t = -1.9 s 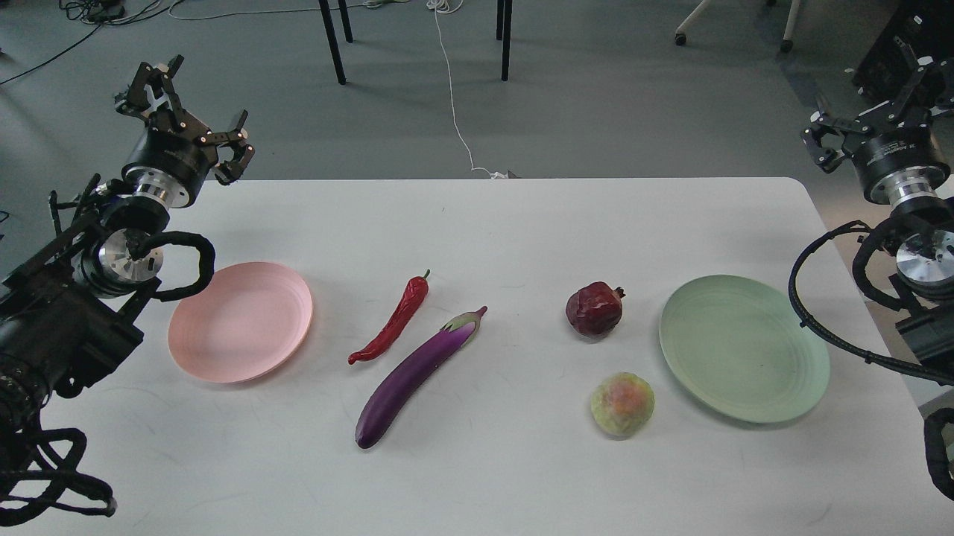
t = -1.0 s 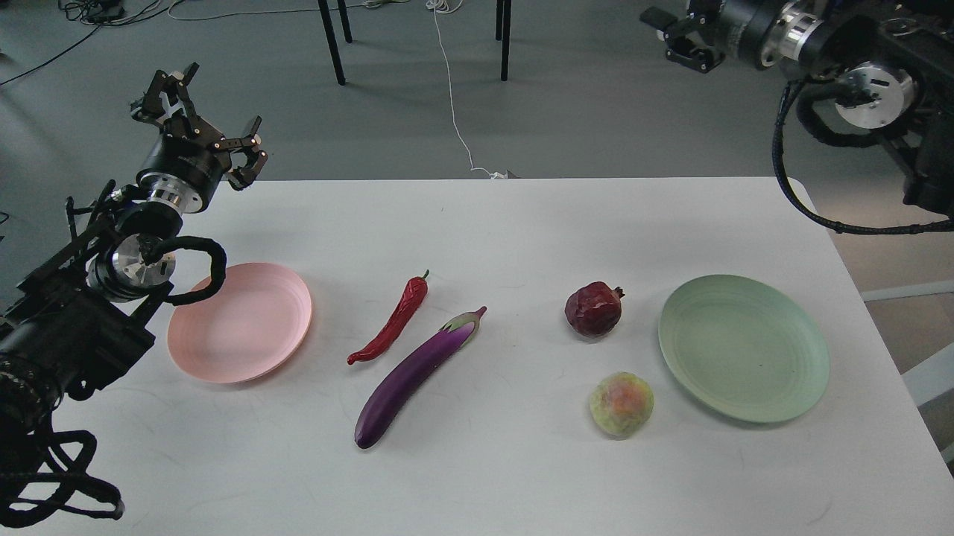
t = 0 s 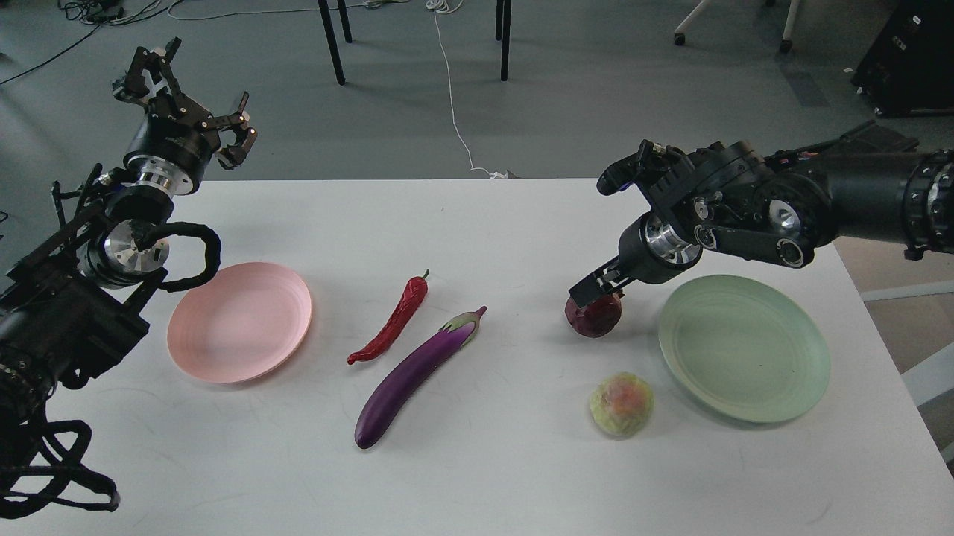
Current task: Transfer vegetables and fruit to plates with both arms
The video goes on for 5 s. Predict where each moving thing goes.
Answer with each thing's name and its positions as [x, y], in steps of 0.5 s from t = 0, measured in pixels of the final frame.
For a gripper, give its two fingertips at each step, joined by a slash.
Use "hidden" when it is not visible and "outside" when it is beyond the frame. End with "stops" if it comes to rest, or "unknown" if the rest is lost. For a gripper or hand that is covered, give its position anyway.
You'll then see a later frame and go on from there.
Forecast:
dark red pomegranate: [595, 310] [592, 311] [615, 261] [761, 295] [762, 321] [788, 366] [785, 377] stops
yellow-green peach: [622, 405] [622, 405] [622, 405] [622, 405] [622, 405] [622, 405] [622, 405] [622, 405] [622, 408] [617, 373] [715, 332]
robot's left gripper: [179, 44]/[244, 91] [177, 45]/[242, 92] [175, 45]/[240, 93] [156, 38]/[224, 84] [155, 40]/[224, 87] [151, 41]/[219, 88] [139, 39]/[208, 86] [120, 34]/[191, 83] [114, 38]/[185, 85] [105, 37]/[177, 85] [106, 36]/[178, 84]
robot's right gripper: [578, 301]/[623, 277] [578, 319]/[611, 302] [599, 267]/[623, 255] [742, 292]/[773, 278] [747, 319]/[798, 298] [622, 318]/[666, 293] [611, 393]/[650, 364] [595, 389]/[635, 362] [605, 400]/[642, 375] [604, 391]/[631, 372] [705, 325]/[735, 304]

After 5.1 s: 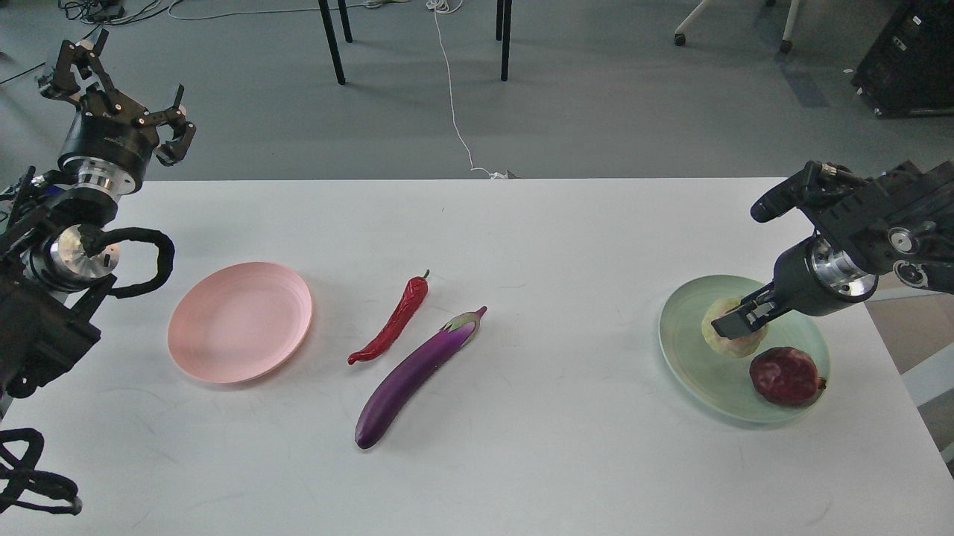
yellow-green peach: [733, 326] [723, 350] stops
purple eggplant: [414, 374] [414, 374] [414, 374] [414, 374] [414, 374] [414, 374] [401, 352] [275, 309] [243, 320] [237, 323] [236, 323]
robot's left gripper: [106, 36]/[178, 84] [121, 36]/[191, 85] [328, 29]/[342, 91] [459, 196]/[424, 193] [485, 329]/[455, 290] [459, 361]/[440, 337] [427, 343]/[423, 338] [301, 273]/[295, 271] [271, 292]/[245, 287] [322, 234]/[294, 227] [422, 284]/[399, 269]
robot's right gripper: [719, 330]/[752, 309] [715, 336]/[763, 308] [687, 151]/[728, 173] outside/[774, 74] [944, 16]/[861, 70] [918, 80]/[842, 126] [913, 81]/[838, 127] [916, 83]/[841, 130] [900, 80]/[829, 130] [876, 84]/[808, 134] [883, 87]/[815, 137]

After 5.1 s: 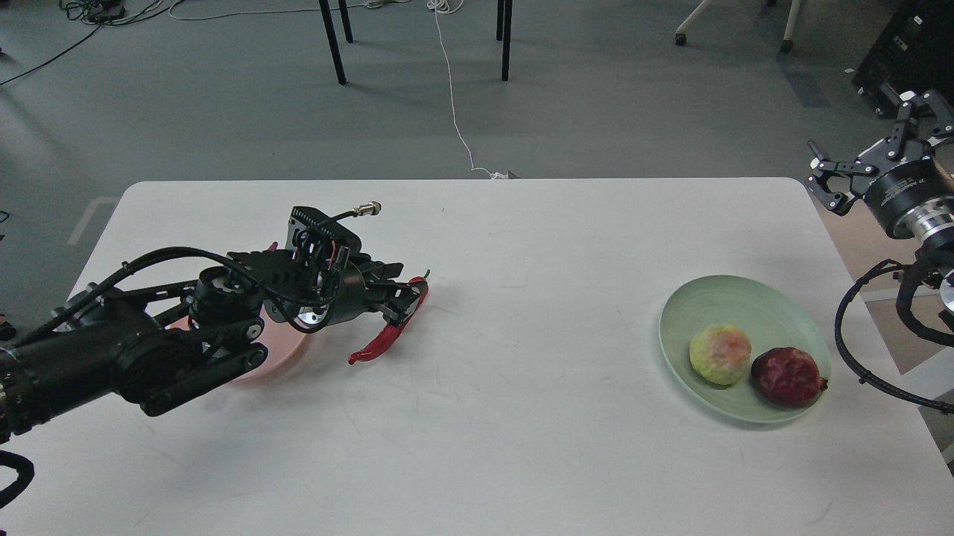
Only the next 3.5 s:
red chili pepper: [396, 320] [398, 322] [316, 287] [226, 280] [210, 317] stops
robot's left gripper: [421, 296]/[399, 280] [407, 330]/[399, 324] [361, 262]/[358, 260] [212, 289]/[195, 281] [220, 312]/[173, 294] [237, 113]/[220, 155] outside/[244, 59] unknown
robot's right gripper: [883, 89]/[815, 139] [877, 92]/[811, 143] [881, 91]/[815, 142] [876, 89]/[810, 140] [882, 90]/[815, 141] [888, 22]/[813, 80] outside/[839, 35] unknown

